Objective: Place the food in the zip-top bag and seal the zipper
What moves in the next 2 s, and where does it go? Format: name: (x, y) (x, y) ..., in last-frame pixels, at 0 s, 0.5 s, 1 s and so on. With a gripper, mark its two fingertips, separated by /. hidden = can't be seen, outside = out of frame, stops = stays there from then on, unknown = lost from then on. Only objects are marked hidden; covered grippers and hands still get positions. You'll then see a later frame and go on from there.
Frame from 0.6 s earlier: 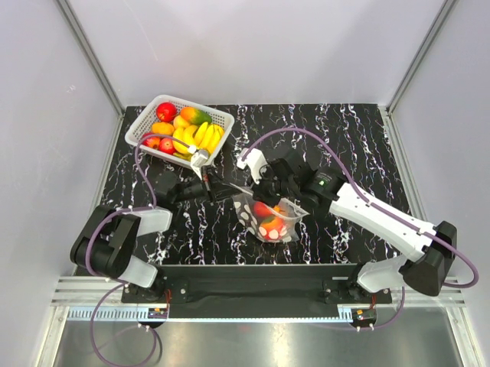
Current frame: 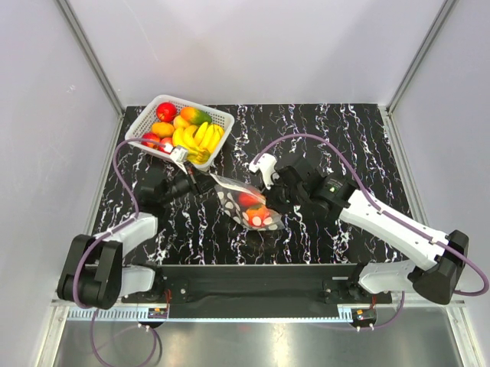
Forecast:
robot's left gripper: (221, 177)/(221, 177) (211, 176)/(211, 176) (204, 172)/(216, 175) (172, 165)/(193, 162) (166, 186)/(189, 186)
robot's right gripper: (268, 204)/(269, 204) (275, 208)/(275, 207) (271, 215)/(290, 195) (283, 187)/(310, 179) (328, 192)/(352, 189)

